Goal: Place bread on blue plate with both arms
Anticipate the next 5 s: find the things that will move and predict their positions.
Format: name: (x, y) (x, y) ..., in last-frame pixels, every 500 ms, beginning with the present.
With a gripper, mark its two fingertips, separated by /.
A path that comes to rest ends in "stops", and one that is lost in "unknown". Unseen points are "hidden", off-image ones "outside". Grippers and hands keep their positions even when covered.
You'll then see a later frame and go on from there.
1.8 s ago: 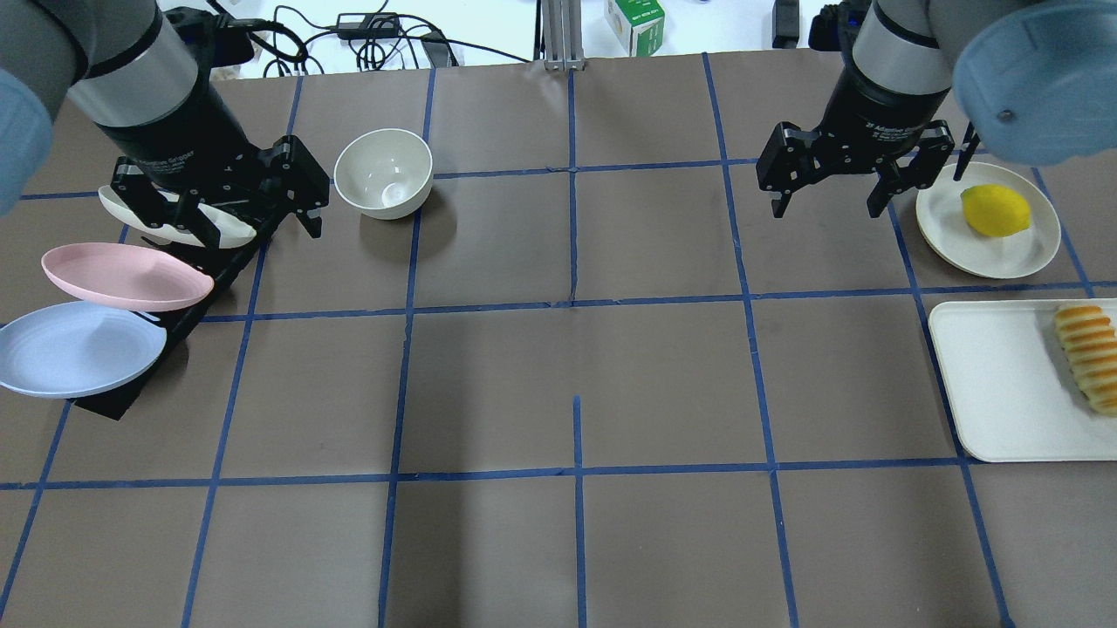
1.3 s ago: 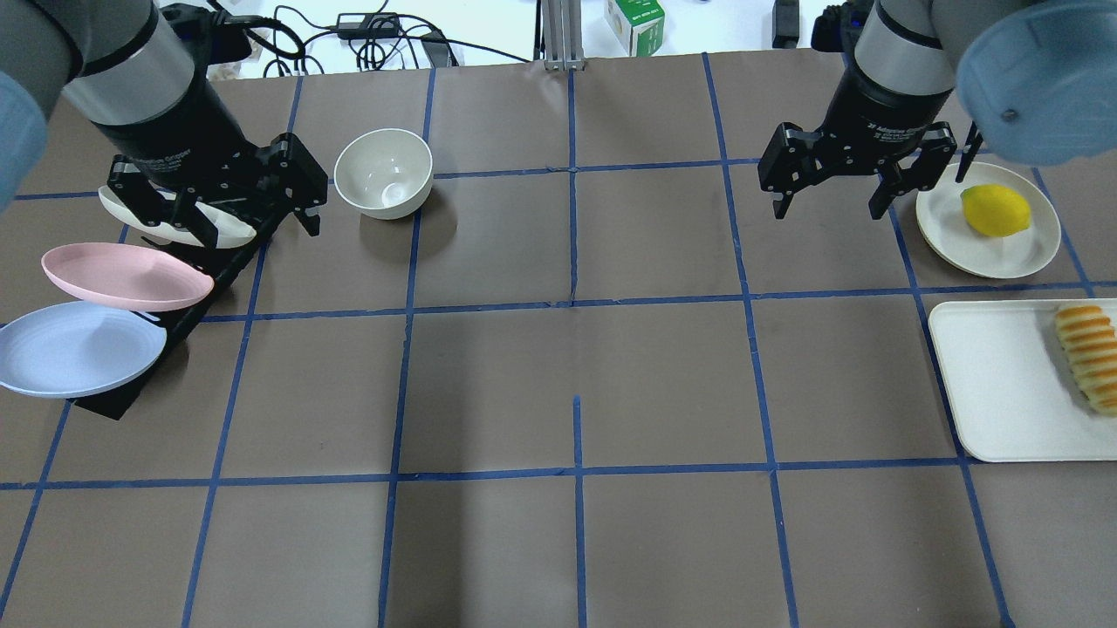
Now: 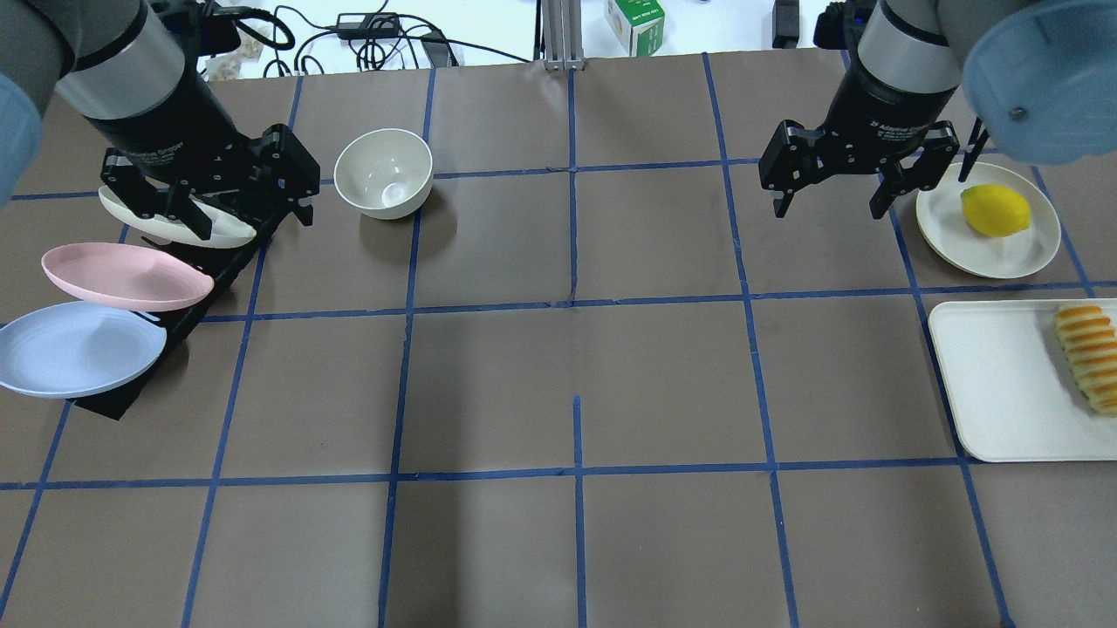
robot's left gripper: (211, 232)/(304, 218) (147, 218)/(240, 197) (38, 232)/(129, 196) outside/(25, 222) outside outside outside outside/(22, 297) outside/(28, 314) outside/(43, 328) (10, 356)/(42, 336)
robot's right gripper: (781, 211)/(870, 213) (782, 209)/(872, 212) (784, 207)/(873, 211) (853, 213)/(943, 217) (998, 240)/(1087, 251) (1101, 289)/outside (1106, 323)/outside (1095, 338)/outside (1087, 356)/outside (1076, 363)/outside (1080, 356)/outside

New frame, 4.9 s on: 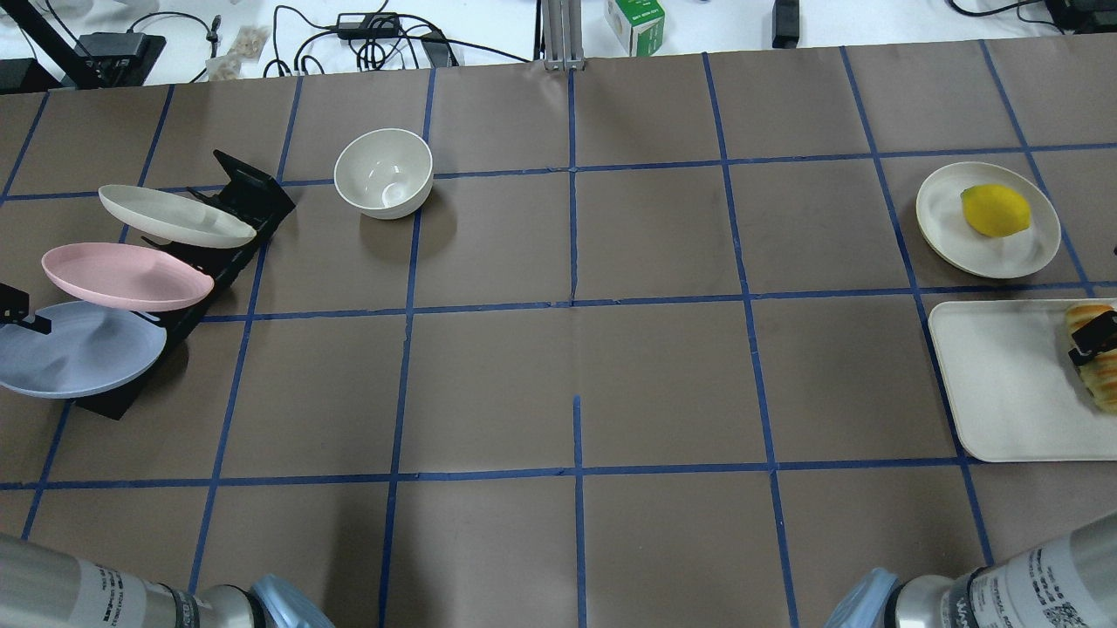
blue plate: (79, 349) (76, 345) (65, 343) (31, 345) (59, 329) (203, 265) (347, 200) (473, 210) (544, 234) (590, 265) (602, 274)
striped bread loaf: (1098, 356) (1103, 355) (1108, 346) (1109, 316) (1074, 277) (995, 239) (915, 202) (866, 203) (835, 219) (794, 237) (773, 245)
robot's left gripper: (0, 358)/(44, 331) (20, 347)/(25, 344) outside outside outside (90, 229)/(92, 227) (285, 191)/(287, 189) (433, 218)/(435, 216) (511, 252)/(513, 250) (541, 268)/(544, 266) (530, 273)/(551, 254)
robot's right gripper: (1079, 359)/outside (1082, 356)/outside (1104, 345)/outside (1113, 318)/outside (1077, 240)/(1088, 239) (969, 182)/(980, 181) (903, 184)/(914, 185) (855, 194)/(866, 195) (828, 219)/(838, 221) (791, 228)/(801, 230) (777, 239)/(787, 241)

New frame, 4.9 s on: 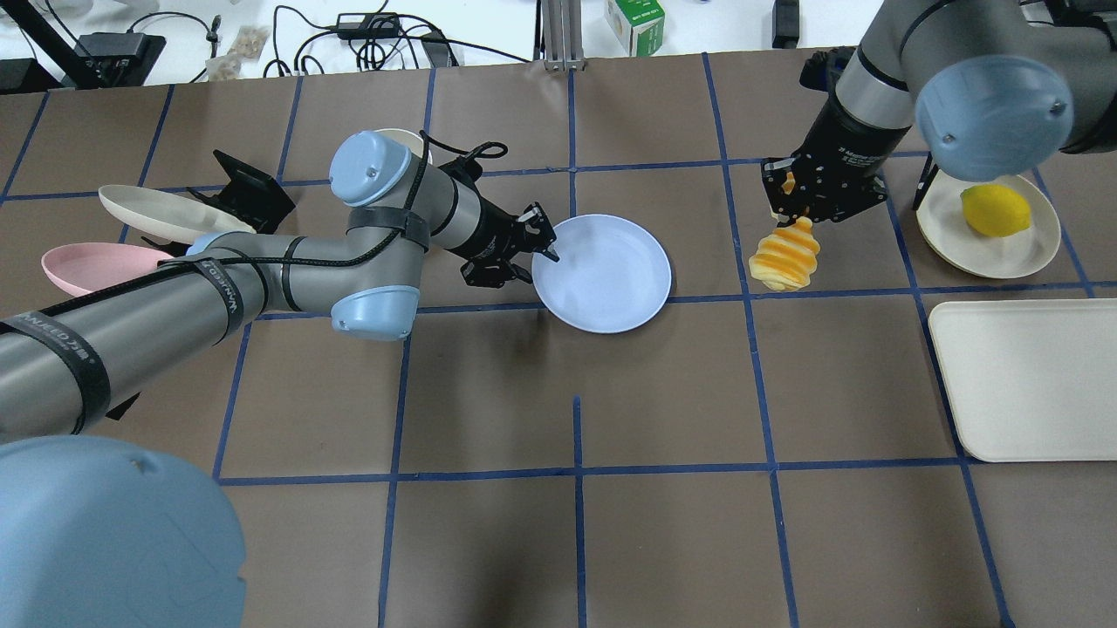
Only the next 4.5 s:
striped bread loaf: (784, 244) (743, 249) (663, 252) (617, 265) (603, 279) (615, 287) (622, 286) stops
robot's left gripper: (537, 276)/(554, 261) (474, 263)/(515, 221) (403, 246)/(453, 209) (323, 233)/(389, 208) (261, 213)/(338, 192) (228, 230)/(314, 217) (224, 241)/(311, 232) (225, 249)/(313, 238) stops
robot's right gripper: (782, 234)/(792, 236) (743, 239)/(753, 241) (671, 232)/(680, 233) (595, 258)/(603, 258) (604, 266)/(612, 266) (607, 278)/(623, 279) (585, 246)/(646, 250) (616, 173)/(686, 177) (709, 153)/(802, 148) (754, 217)/(851, 208)

